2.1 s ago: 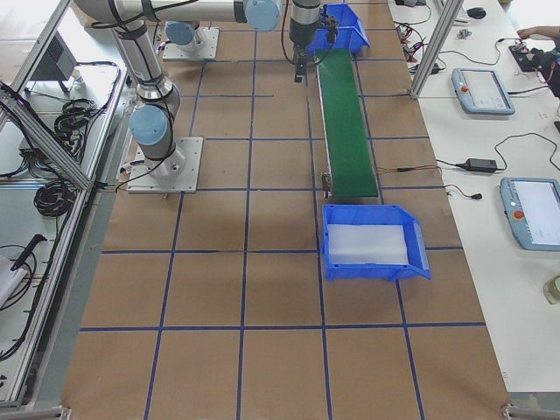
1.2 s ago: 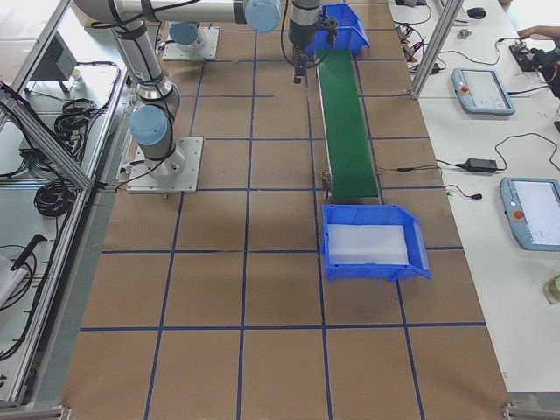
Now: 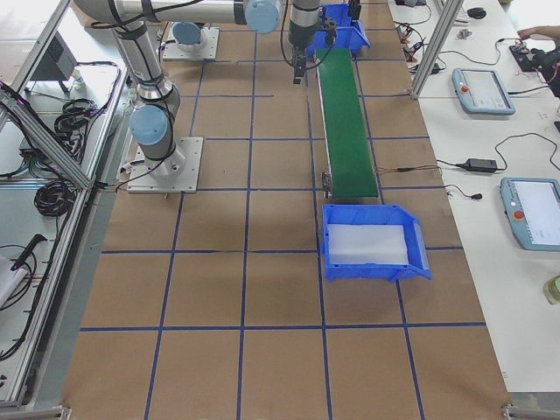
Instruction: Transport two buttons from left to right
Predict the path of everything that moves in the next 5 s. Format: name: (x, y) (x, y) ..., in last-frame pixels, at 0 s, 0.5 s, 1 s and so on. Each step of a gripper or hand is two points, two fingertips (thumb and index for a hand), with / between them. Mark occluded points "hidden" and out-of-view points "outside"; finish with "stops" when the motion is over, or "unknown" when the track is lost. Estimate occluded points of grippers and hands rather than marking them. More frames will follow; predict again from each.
yellow push button: hidden hidden hidden hidden hidden hidden hidden (342, 40) (341, 53) (340, 66) (339, 68)
robot's left gripper: (348, 17)/(351, 26) (346, 22)/(348, 32) (343, 27)/(346, 37) (342, 31)/(344, 38) (344, 27)/(345, 31) outside/(341, 3) (337, 12)/(338, 17) (341, 48)/(342, 53) (337, 55)/(339, 62) (344, 32)/(347, 44) (346, 11)/(349, 21)

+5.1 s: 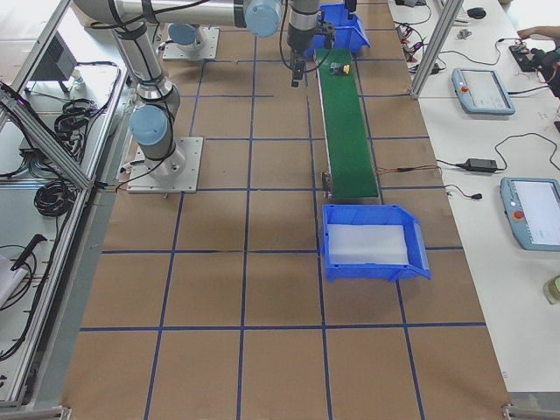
yellow push button: (339, 68) (339, 71) (340, 73) (340, 75) (340, 77) (341, 79) (342, 81) (342, 84) (343, 87) (344, 89) (344, 92)
robot's left gripper: (345, 9)/(349, 19) outside/(344, 9) outside/(340, 3) outside/(337, 3) (319, 3)/(330, 12) (314, 11)/(326, 20) (317, 20)/(328, 30) (319, 27)/(330, 36) (322, 30)/(331, 38) (325, 31)/(330, 35) (325, 19)/(330, 23)
robot's right gripper: (293, 69)/(294, 86) (295, 69)/(294, 86) (295, 67)/(294, 84) (295, 67)/(294, 85) (295, 67)/(294, 85) (305, 63)/(304, 80) (319, 65)/(316, 81) (335, 74)/(331, 90) (342, 75)/(338, 90) (340, 76)/(337, 91) (338, 85)/(337, 94)

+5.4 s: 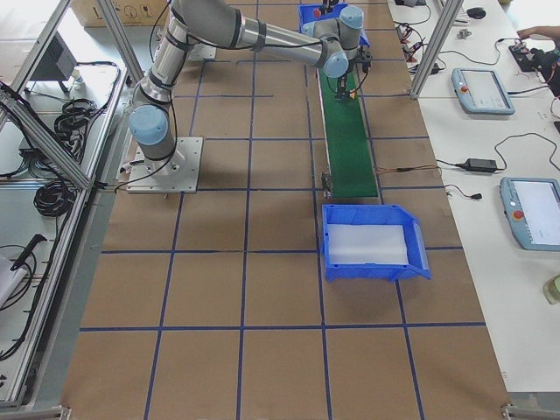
yellow push button: (345, 94) (347, 122) (350, 150) (353, 178) (354, 204) (354, 230) (354, 235) (354, 240) (353, 242) stops
red push button: (323, 10) (328, 24) (332, 37) (337, 50) (336, 55) (336, 60) (336, 62) (337, 64) (337, 67) stops
robot's left gripper: (324, 8)/(329, 12) outside/(334, 3) (338, 25)/(343, 29) (340, 45)/(345, 49) (337, 39)/(348, 49) (338, 19)/(348, 30) outside/(338, 2) outside outside stops
robot's right gripper: (339, 90)/(339, 97) (350, 99)/(352, 106) (353, 125)/(356, 133) (345, 174)/(349, 184) (343, 212)/(347, 223) (348, 225)/(352, 236) (348, 230)/(352, 241) (348, 235)/(352, 246) stops

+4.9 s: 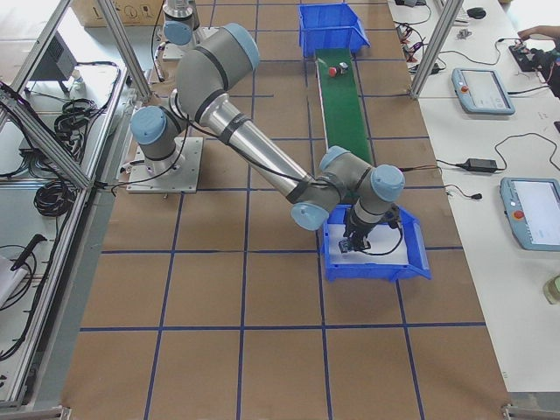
red push button: (338, 70) (338, 72) (338, 74) (339, 76) (339, 78) (340, 80) (340, 82) (340, 84) (341, 86) stops
human hand: (524, 39)/(519, 37) (524, 39)/(519, 37) (524, 39)/(519, 37) (524, 39)/(519, 37) (524, 39)/(519, 37) (523, 30)/(517, 28) (521, 15)/(513, 13) (495, 15)/(486, 11) (480, 18)/(472, 12) (484, 18)/(476, 12) (485, 18)/(477, 12)
robot's right gripper: (347, 236)/(351, 248) (361, 232)/(366, 244) (381, 193)/(388, 204) (378, 142)/(385, 152) (358, 106)/(367, 116) (342, 85)/(351, 94) (337, 75)/(347, 83) (341, 74)/(351, 82) (346, 75)/(355, 83) (344, 79)/(353, 87) (343, 82)/(351, 89)

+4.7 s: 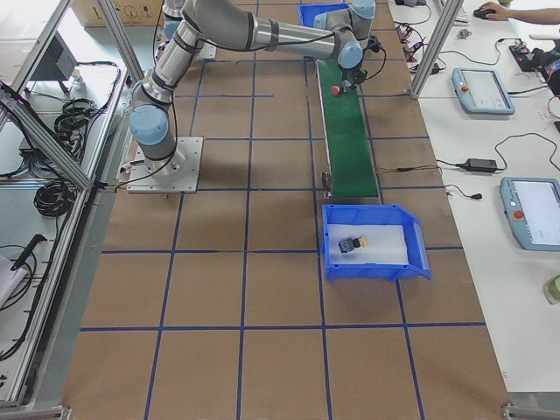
red push button: (341, 88) (342, 91) (348, 96) (361, 116) (364, 162) (369, 198) (375, 216) (381, 233) (385, 246) stops
robot's right gripper: (343, 80)/(353, 88) (342, 82)/(351, 90) (349, 87)/(355, 93) (367, 109)/(373, 116) (374, 154)/(380, 163) (375, 197)/(381, 207) (387, 221)/(394, 231) (391, 233)/(398, 243) stops

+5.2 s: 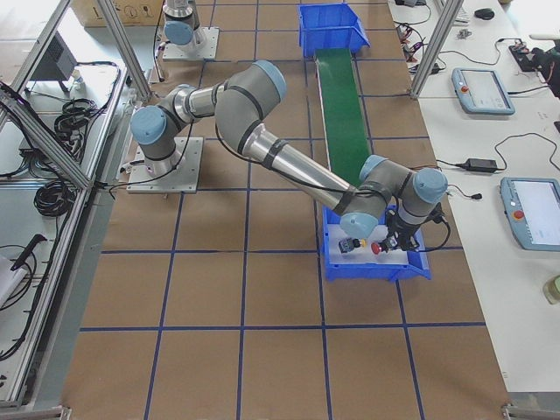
robot's right gripper: (390, 237)/(397, 247) (390, 237)/(396, 248) (389, 236)/(397, 248) (392, 230)/(401, 243) (400, 187)/(411, 199) (395, 112)/(406, 123) (360, 65)/(367, 79) (315, 53)/(319, 71) (294, 50)/(296, 68) (287, 52)/(288, 70) (287, 53)/(289, 71)

